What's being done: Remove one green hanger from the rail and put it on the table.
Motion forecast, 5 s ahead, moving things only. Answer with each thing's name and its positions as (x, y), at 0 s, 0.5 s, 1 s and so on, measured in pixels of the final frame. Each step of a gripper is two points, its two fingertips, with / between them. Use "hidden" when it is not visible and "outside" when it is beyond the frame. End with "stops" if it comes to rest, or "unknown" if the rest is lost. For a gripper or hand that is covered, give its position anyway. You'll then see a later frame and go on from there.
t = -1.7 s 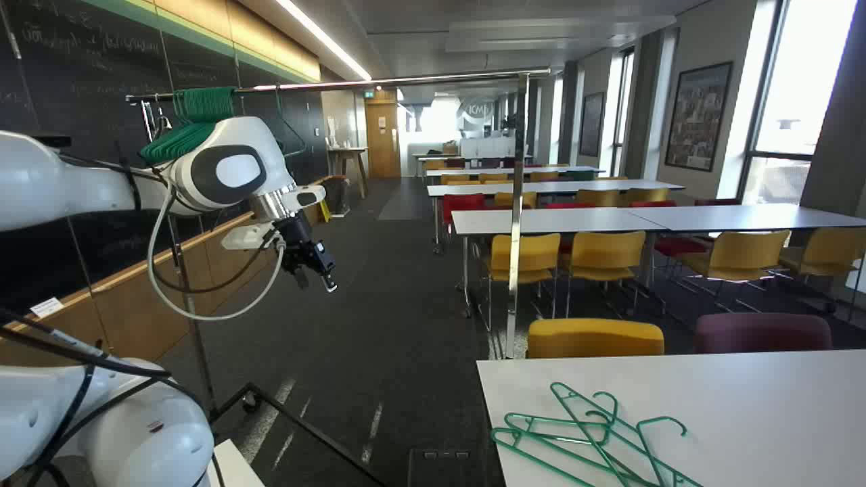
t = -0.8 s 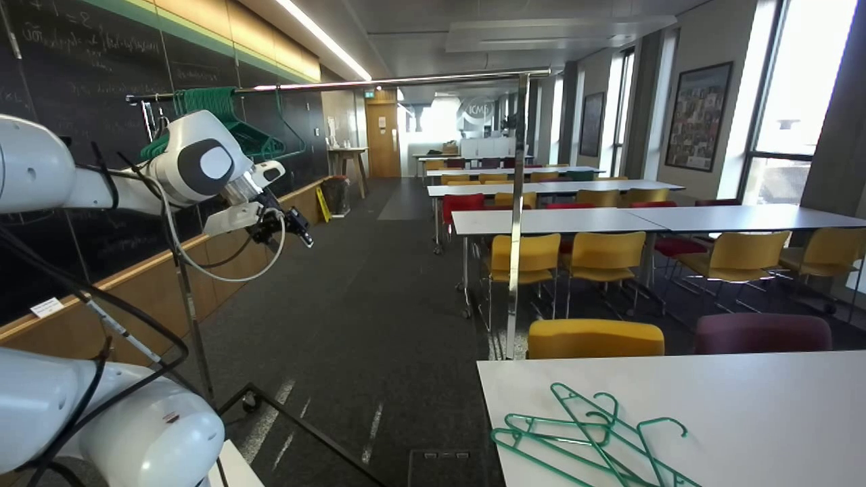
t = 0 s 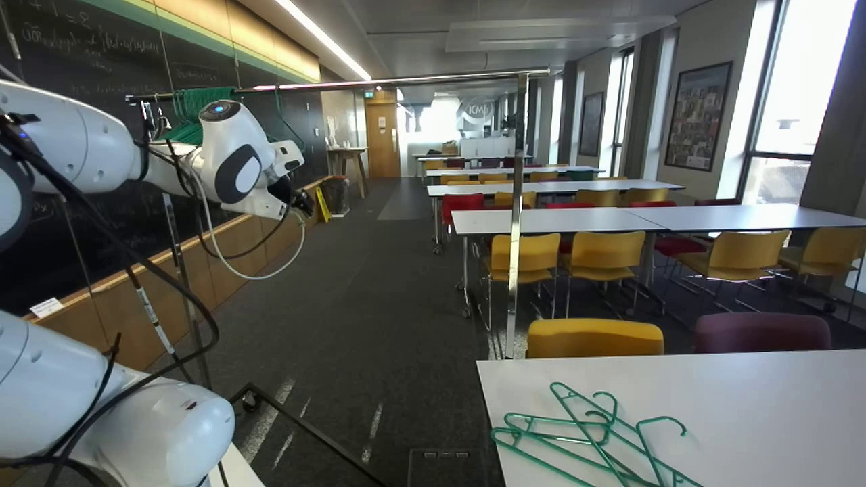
gripper: (311, 214)/(281, 209) (294, 215)/(263, 207) (287, 204)/(254, 202) (275, 179)/(242, 185) (277, 160)/(245, 169) (278, 160)/(246, 168) (284, 121)/(254, 131) (278, 120)/(249, 128) (273, 121)/(244, 128) (280, 125)/(251, 133) (275, 132)/(254, 137)

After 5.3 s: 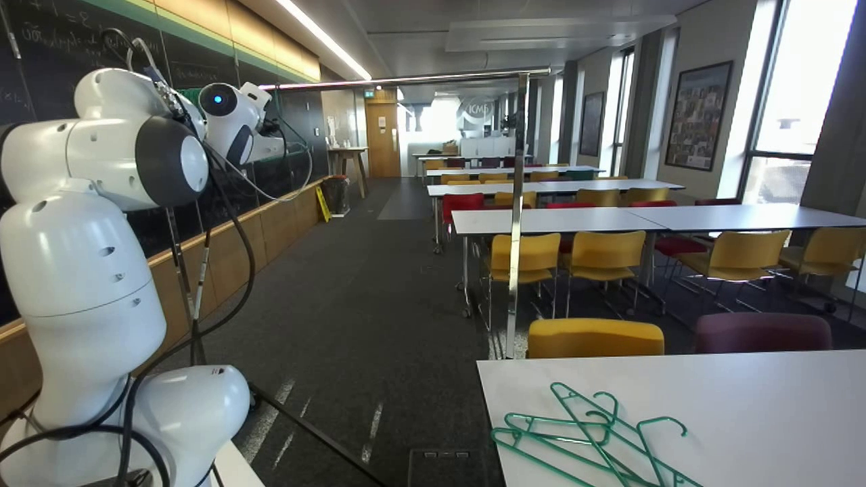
green plastic hanger: (283, 134) (286, 131) (286, 131) (287, 130) (288, 130) (288, 130) (285, 133) (283, 134) (282, 132) (289, 121) (298, 109)
gripper: (271, 132)/(259, 135) (268, 133)/(268, 133) (268, 132)/(268, 132) (276, 129)/(259, 133) (279, 134)/(250, 141) (278, 136)/(249, 144) (282, 136)/(254, 145) (275, 140)/(260, 145) (271, 141)/(268, 142) (274, 138)/(272, 138) (288, 108)/(285, 110)

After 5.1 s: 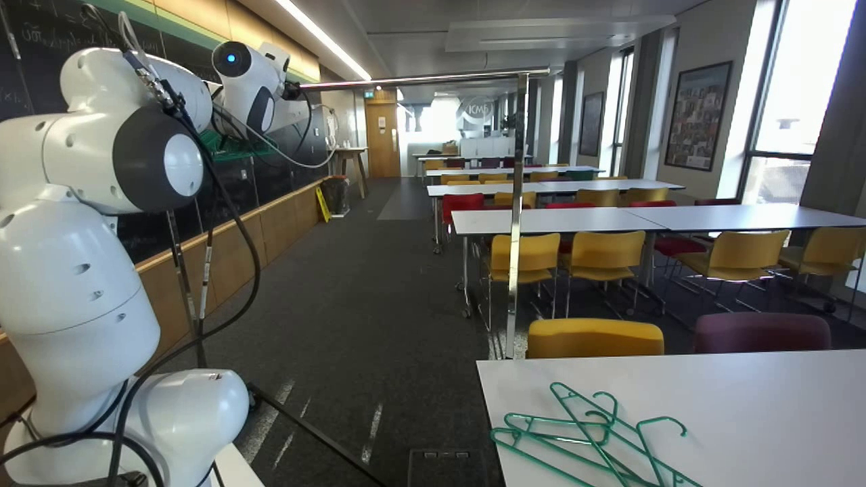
green plastic hanger: (300, 106) (309, 103) (309, 112) (305, 125) (341, 198) (387, 250) (433, 298) (487, 306) (544, 318) (537, 319) (561, 302)
gripper: (292, 101)/(289, 102) (302, 96)/(299, 97) (302, 108)/(299, 109) (291, 118)/(288, 119) (329, 177)/(326, 177) (367, 249)/(364, 250) (394, 244)/(391, 247) (432, 242)/(429, 245) (479, 253)/(477, 257) (485, 258)/(482, 262) (493, 246)/(491, 250)

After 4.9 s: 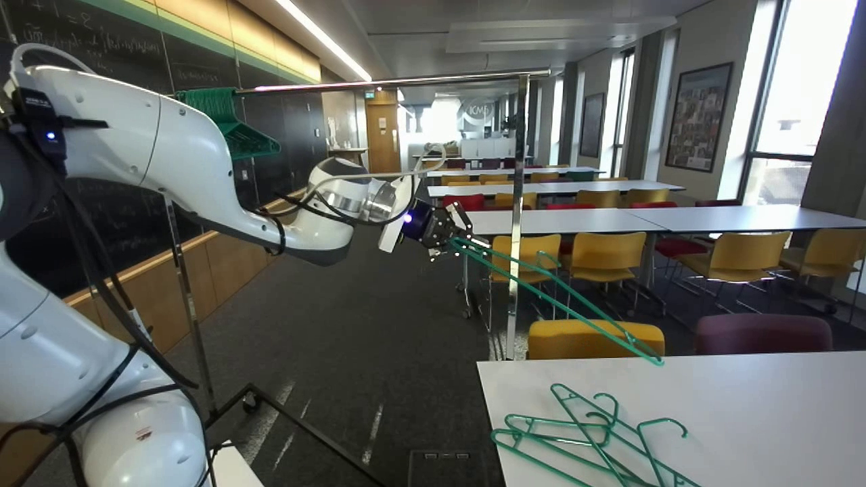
green plastic hanger: (556, 296) (590, 337) (633, 391) (656, 389) (654, 385) (636, 399) (618, 413) (635, 415) (632, 422) (623, 430) (614, 438)
gripper: (490, 246)/(488, 250) (523, 279)/(521, 283) (570, 336)/(568, 339) (587, 333)/(585, 337) (567, 338)/(565, 341) (543, 352)/(540, 354) (561, 357)/(558, 359) (585, 357)/(583, 359) (583, 366)/(581, 369) (580, 378)/(578, 381) (583, 373)/(569, 391)

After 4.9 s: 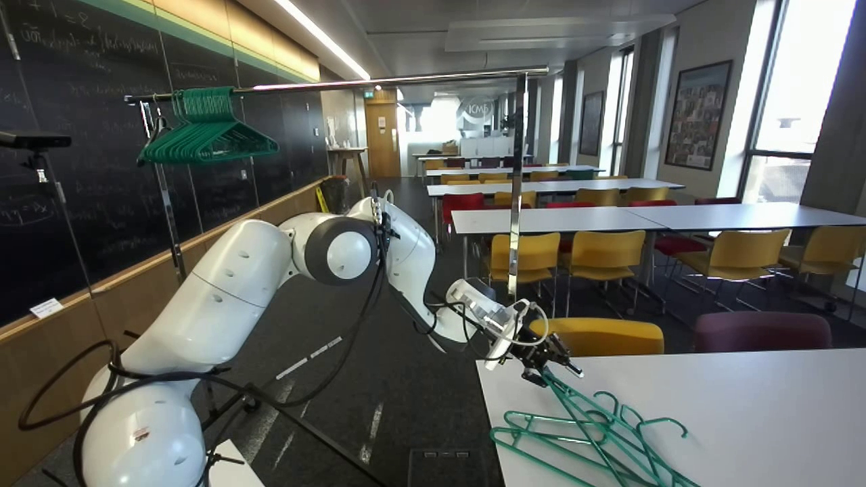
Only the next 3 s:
green plastic hanger: (617, 436) (604, 443) (590, 450) stops
gripper: (582, 376)/(571, 389) (571, 378)/(546, 401) (551, 392)/(518, 398) (530, 373)/(497, 365) (508, 305)/(476, 303) (473, 269)/(440, 276) (406, 272)/(371, 270)

